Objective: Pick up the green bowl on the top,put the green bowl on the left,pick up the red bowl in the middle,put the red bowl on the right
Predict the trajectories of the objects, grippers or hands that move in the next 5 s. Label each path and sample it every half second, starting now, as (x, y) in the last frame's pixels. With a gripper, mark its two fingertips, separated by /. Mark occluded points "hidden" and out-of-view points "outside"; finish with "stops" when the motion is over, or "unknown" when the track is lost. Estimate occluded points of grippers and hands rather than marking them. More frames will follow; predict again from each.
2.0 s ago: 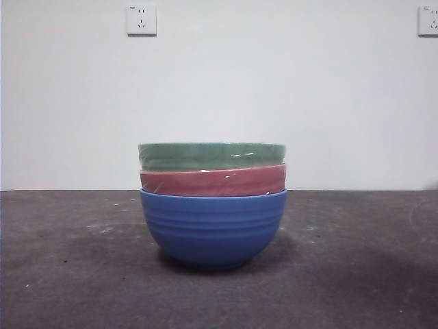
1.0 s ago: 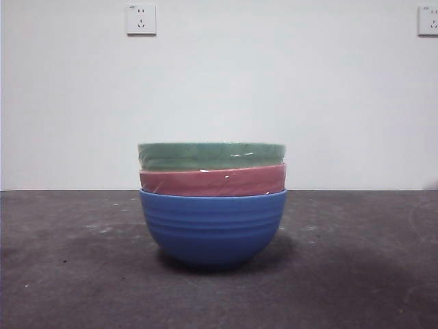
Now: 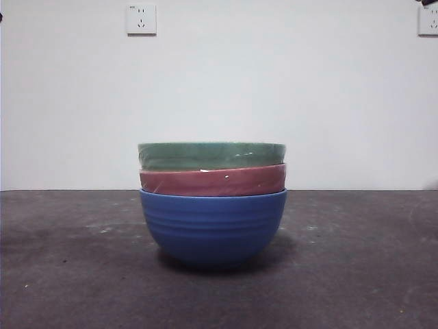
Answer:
green bowl: (212, 182) (212, 182) (212, 182) (213, 182) (215, 181) (203, 123) (67, 99) (74, 208) (77, 221) stops
red bowl: (214, 204) (214, 204) (214, 204) (214, 204) (217, 204) (219, 204) (221, 204) (222, 204) (224, 204) (225, 204) (225, 200)
blue bowl: (214, 228) (214, 228) (214, 228) (214, 228) (217, 228) (219, 228) (220, 228) (221, 228) stops
left gripper: outside (29, 55)/(53, 39) (111, 121)/(145, 110) (147, 148)/(166, 145) (156, 145)/(164, 146) (143, 86)/(152, 86) outside (19, 174)/(28, 175) (0, 187)/(38, 188) outside outside
right gripper: (417, 0)/(424, 5) (397, 6)/(432, 32) (386, 13)/(424, 42) (383, 15)/(422, 45) (383, 15)/(422, 45) (383, 15)/(422, 45) (383, 15)/(422, 45) (383, 15)/(422, 45) (368, 25)/(407, 57) (285, 111)/(331, 124) (279, 171)/(291, 173)

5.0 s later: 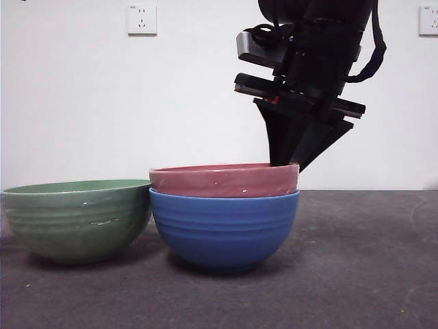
red bowl: (225, 204) (227, 105) (374, 99) (360, 168) (342, 217) stops
right gripper: (279, 175)/(292, 176) (280, 87)/(290, 87) outside (409, 144)/(426, 144) (373, 159)/(400, 158) (376, 16)/(381, 17) outside outside outside outside outside

